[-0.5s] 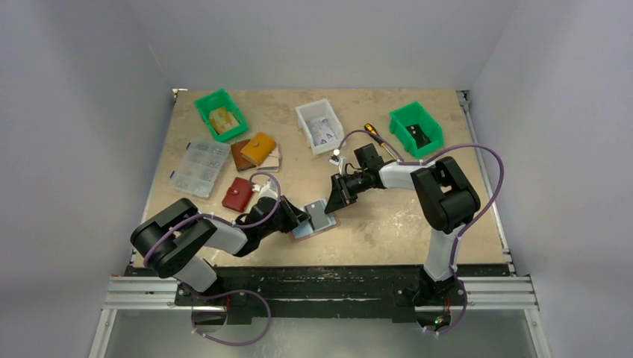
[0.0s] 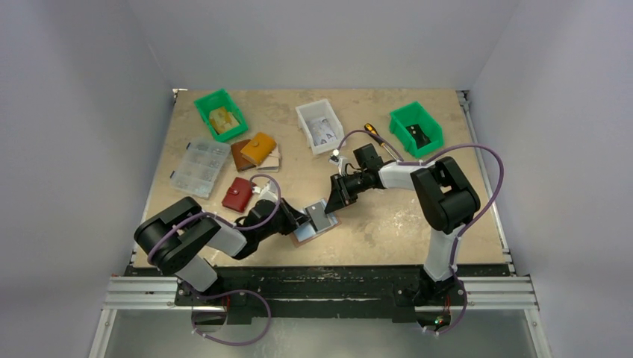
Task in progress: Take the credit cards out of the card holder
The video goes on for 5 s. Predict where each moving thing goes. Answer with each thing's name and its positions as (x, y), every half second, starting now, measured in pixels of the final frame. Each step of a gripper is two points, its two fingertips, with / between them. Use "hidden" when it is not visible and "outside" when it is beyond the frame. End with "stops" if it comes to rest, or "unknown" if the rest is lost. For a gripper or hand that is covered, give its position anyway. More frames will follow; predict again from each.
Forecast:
black credit card: (318, 217) (317, 217) (317, 218) (314, 221) (308, 224) (298, 221) (287, 198) (270, 149) (264, 128) (298, 145) (331, 166)
robot's left gripper: (309, 218)/(310, 217) (307, 220)/(308, 219) (307, 221)/(312, 218) (309, 220)/(310, 220) (302, 223)/(303, 223) (291, 224)/(292, 223) (282, 201)/(283, 201) (265, 149)/(265, 149) (245, 120)/(245, 119) (299, 147)/(299, 147) (324, 169)/(324, 169)
robot's right gripper: (325, 211)/(327, 211) (325, 211)/(327, 210) (325, 211)/(327, 210) (324, 211)/(326, 211) (324, 211)/(325, 211) (324, 213)/(327, 209) (325, 207)/(327, 199) (327, 207)/(329, 198) (329, 207)/(331, 198) (350, 179)/(356, 165) (346, 180)/(349, 171)

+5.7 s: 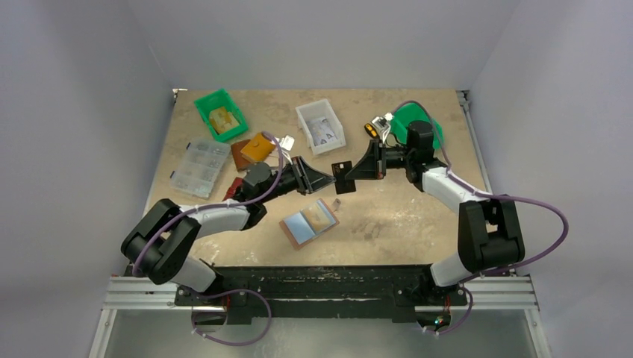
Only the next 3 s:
black credit card: (343, 177) (400, 130) (423, 119) (421, 131) stops
robot's left gripper: (333, 178)/(335, 178) (285, 176)/(305, 177) (265, 189)/(287, 189) (262, 192)/(284, 192) (260, 195)/(282, 195) (249, 200)/(275, 197) (236, 198)/(266, 193)
robot's right gripper: (347, 175)/(347, 175) (398, 134)/(398, 134) (426, 115)/(426, 115) (421, 128)/(422, 128) (423, 130)/(436, 126) (419, 140)/(443, 129) (411, 166)/(437, 156)

